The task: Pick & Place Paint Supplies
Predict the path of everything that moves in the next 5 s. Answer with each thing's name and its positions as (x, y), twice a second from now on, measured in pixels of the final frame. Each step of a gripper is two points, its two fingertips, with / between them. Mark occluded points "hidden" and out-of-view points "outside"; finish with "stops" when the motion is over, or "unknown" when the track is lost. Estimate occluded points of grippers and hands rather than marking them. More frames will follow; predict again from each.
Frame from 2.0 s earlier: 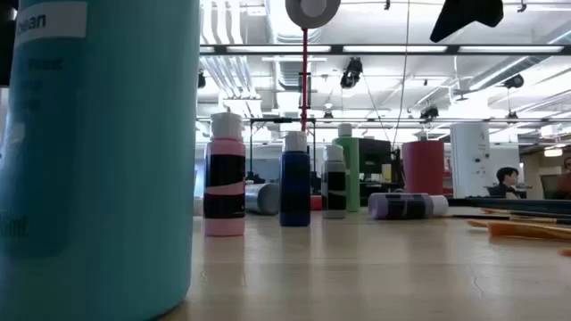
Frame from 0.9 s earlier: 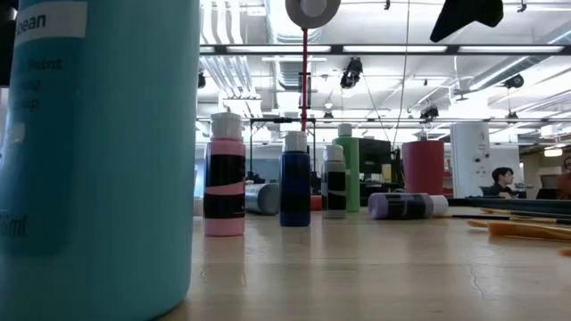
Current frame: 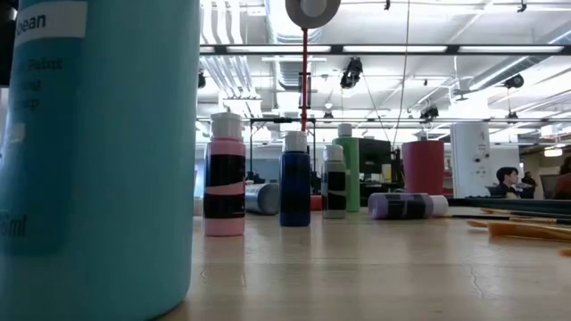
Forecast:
robot's right gripper: outside outside (416, 14)/(404, 20) outside outside/(485, 20) (555, 130)/(537, 154) (527, 188)/(523, 193) (563, 222)/(552, 218) outside/(569, 247) outside outside

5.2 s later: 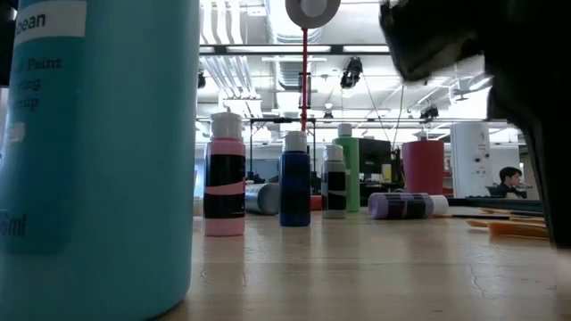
thin black paintbrush: hidden (508, 94) (444, 57) (435, 63) (419, 80) (417, 112) (418, 139) (423, 156) (426, 164) stops
robot's right gripper: (568, 219)/(568, 219) outside (410, 15)/(410, 15) (424, 25)/(424, 25) (403, 41)/(403, 41) (405, 76)/(405, 76) (408, 106)/(408, 106) (415, 126)/(415, 126) (414, 133)/(414, 133) (400, 129)/(408, 130) (378, 78)/(389, 83)

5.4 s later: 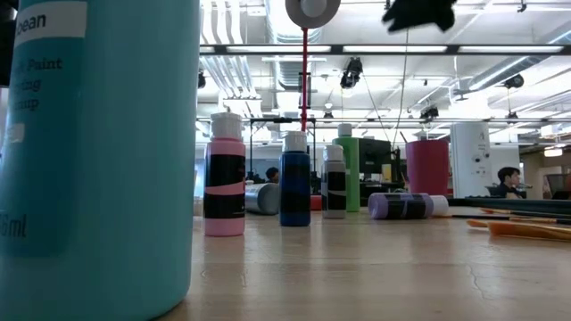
thin black paintbrush: (539, 215) (539, 215) (539, 215) (539, 215) (539, 215) (539, 215) (539, 215) (538, 211) (537, 208) (485, 152) (356, 19)
robot's right gripper: (384, 17)/(388, 26) outside outside outside/(560, 18) outside/(566, 114) outside outside/(567, 219) outside outside (419, 64)/(419, 64) (357, 26)/(357, 26)

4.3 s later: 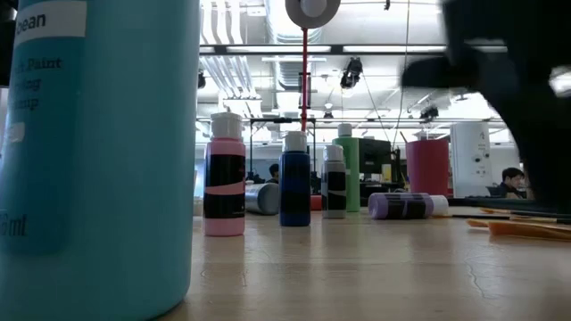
thin black paintbrush: (537, 206) (408, 72) (357, 45) (383, 80) hidden hidden hidden hidden (328, 3) hidden hidden
robot's left gripper: (130, 78)/(129, 77) (130, 78)/(129, 78) (130, 79)/(129, 78) (130, 79)/(129, 78) (130, 79)/(129, 78) (130, 79)/(129, 78) (130, 79)/(129, 78) (130, 79)/(129, 78) (132, 71)/(130, 70) (130, 56)/(129, 53) (118, 34)/(115, 20)
robot's right gripper: (533, 186)/(531, 185) (372, 24)/(371, 23) (361, 50)/(361, 50) (395, 94)/(395, 94) (435, 88)/(435, 88) (401, 7)/(401, 7) outside outside outside outside (275, 11)/(275, 11)

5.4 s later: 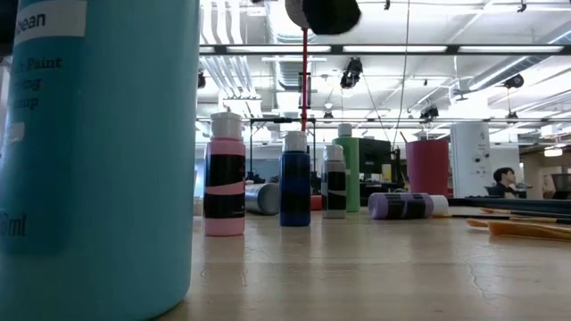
robot's left gripper: (108, 1)/outside outside outside outside outside outside outside outside outside outside outside

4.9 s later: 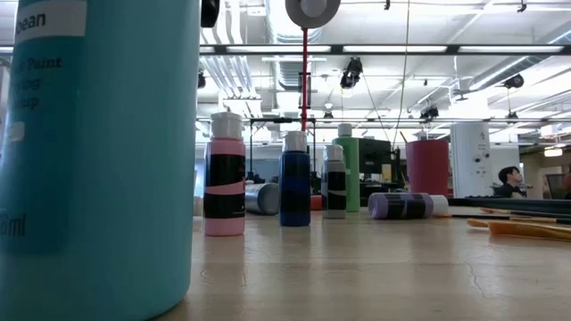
thin black paintbrush: hidden hidden hidden hidden (399, 20) (404, 51) (410, 91) (416, 131) (422, 155) (425, 167) (426, 168)
robot's left gripper: outside outside outside outside outside (193, 4)/outside stops
robot's right gripper: outside outside outside outside outside (412, 43)/(412, 43) (407, 75)/(407, 75) (402, 103)/(403, 103) (407, 135)/(407, 135) (404, 134)/(409, 134) (390, 59)/(400, 59)

